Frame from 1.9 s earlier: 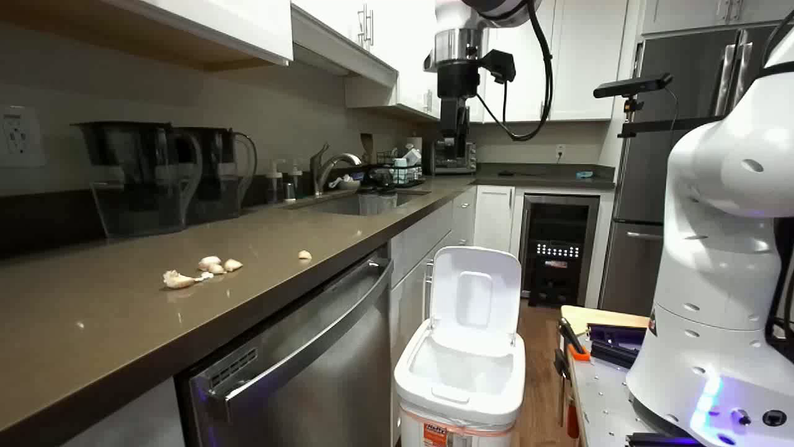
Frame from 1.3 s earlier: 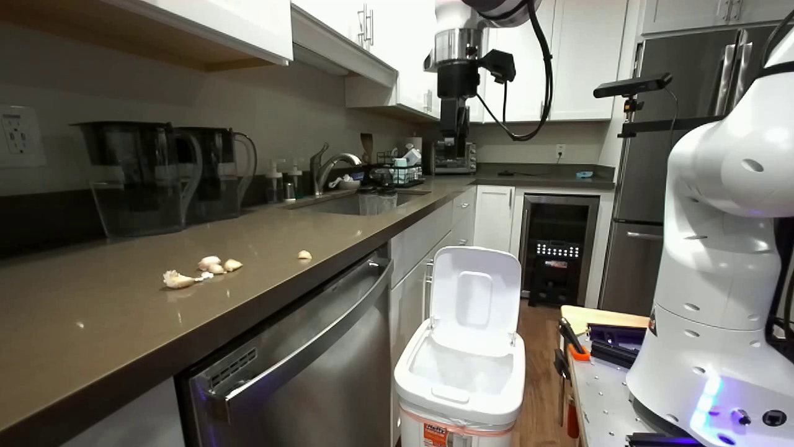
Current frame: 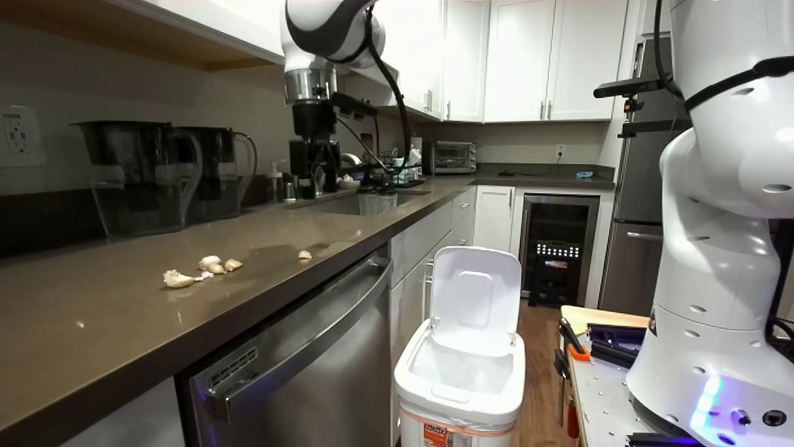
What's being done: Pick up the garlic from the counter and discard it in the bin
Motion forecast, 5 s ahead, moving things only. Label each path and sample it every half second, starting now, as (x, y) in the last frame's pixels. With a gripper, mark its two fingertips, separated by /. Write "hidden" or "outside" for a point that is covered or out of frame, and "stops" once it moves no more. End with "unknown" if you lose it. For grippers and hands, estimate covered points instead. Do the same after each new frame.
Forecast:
gripper: (332, 193)/(311, 199) (320, 219)/(296, 225) (315, 238)/(294, 248) (311, 251)/(298, 257) (307, 254)/(304, 255) (310, 253)/(301, 257) (312, 255)/(305, 258) (322, 257)/(319, 259) (351, 248)/(348, 250) (398, 228)/(396, 229) (425, 227)/(422, 228)

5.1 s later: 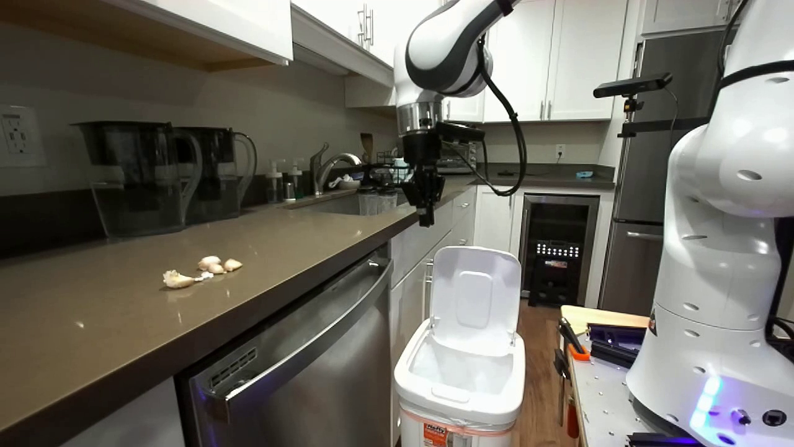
gripper: (429, 226)/(426, 227) (442, 226)/(438, 226) (460, 237)/(457, 238) (478, 242)/(474, 243) (479, 236)/(475, 236) (474, 225)/(454, 228) (437, 203)/(407, 207) (367, 195)/(340, 201) (312, 203)/(291, 211) (285, 220)/(277, 229) (260, 234)/(266, 243)

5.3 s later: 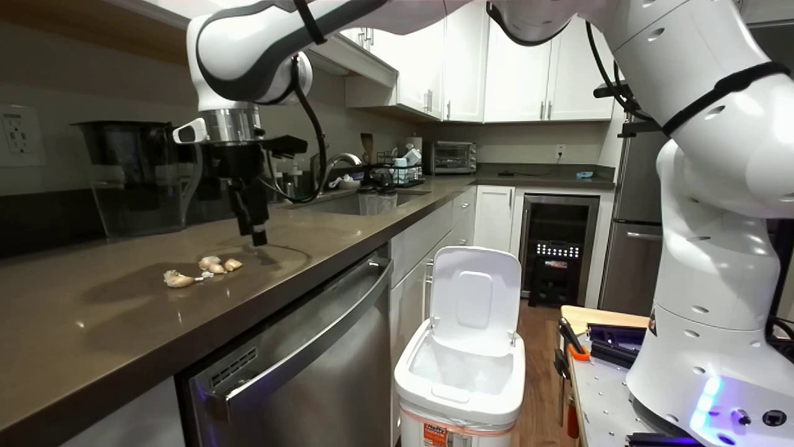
garlic clove: (232, 264) (232, 264) (232, 264) (234, 263) (238, 261) (256, 256) (283, 246) (322, 235) (377, 230) (417, 234) (446, 236)
gripper: (248, 235)/(260, 245) (232, 243)/(249, 251) (225, 255)/(246, 260) (226, 263)/(238, 266) (238, 263)/(243, 264) (256, 259)/(259, 260) (276, 252)/(278, 253) (320, 234)/(320, 236) (380, 231)/(378, 233) (427, 243)/(425, 245) (478, 257)/(475, 260)

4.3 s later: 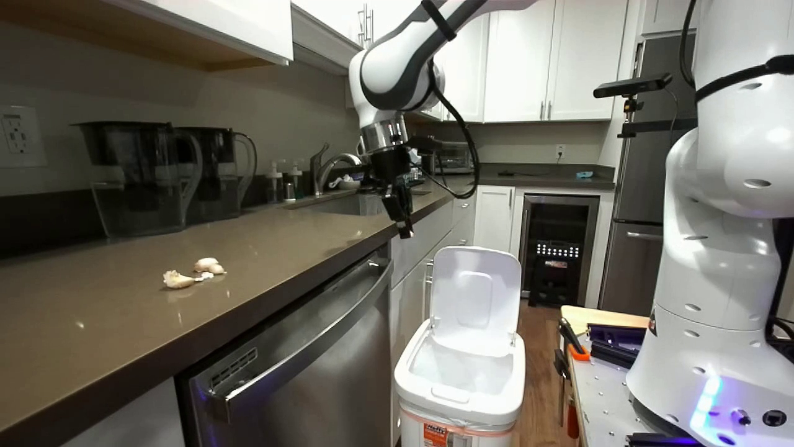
garlic clove: (407, 233) (436, 235) (466, 238) hidden hidden hidden hidden hidden hidden hidden hidden
gripper: (408, 235)/(405, 238) (465, 255)/(462, 258) (486, 250)/(482, 252) (462, 228)/(458, 231) (443, 218)/(430, 224) (410, 202)/(390, 212) (352, 195)/(335, 205) (294, 209)/(286, 219) (260, 217)/(261, 227) (236, 238)/(245, 247) (219, 246)/(228, 258)

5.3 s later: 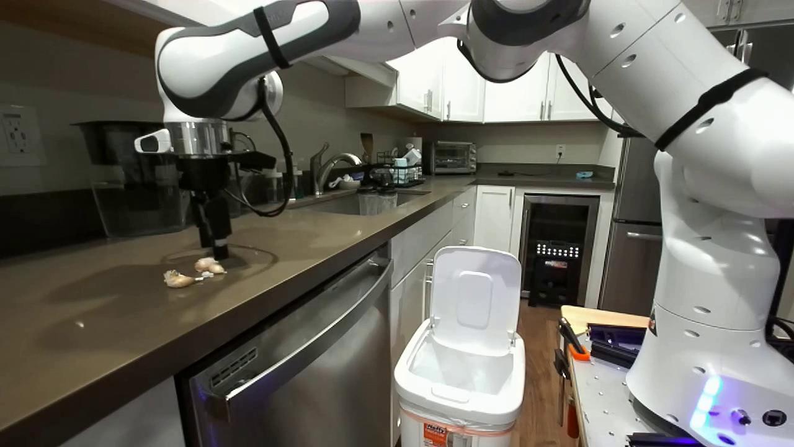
plump garlic clove: (206, 263) (200, 263) (199, 261) (205, 259) (232, 249) (281, 232) (328, 229) (375, 231) (421, 232) (435, 232) (444, 231)
gripper: (209, 247)/(221, 259) (201, 257)/(211, 266) (201, 262)/(206, 266) (207, 261)/(210, 264) (237, 251)/(238, 253) (286, 234)/(285, 236) (346, 234)/(344, 236) (402, 244)/(399, 246) (428, 238)/(424, 239) (438, 235)/(432, 237) (448, 236)/(442, 238)

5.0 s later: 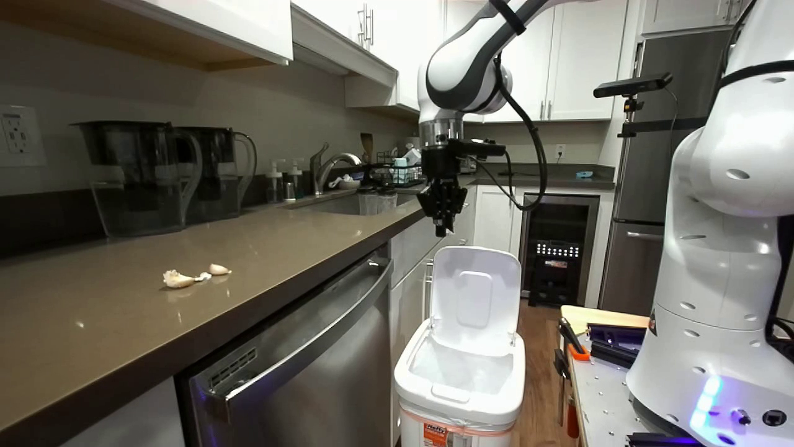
gripper: (448, 236)/(442, 238) (462, 239)/(456, 240) (471, 238)/(457, 240) (461, 225)/(435, 230) (420, 201)/(393, 205) (360, 192)/(338, 200) (313, 194)/(295, 204) (284, 209)/(262, 218) (260, 230)/(237, 235) (241, 252)/(218, 259) (229, 264)/(216, 268)

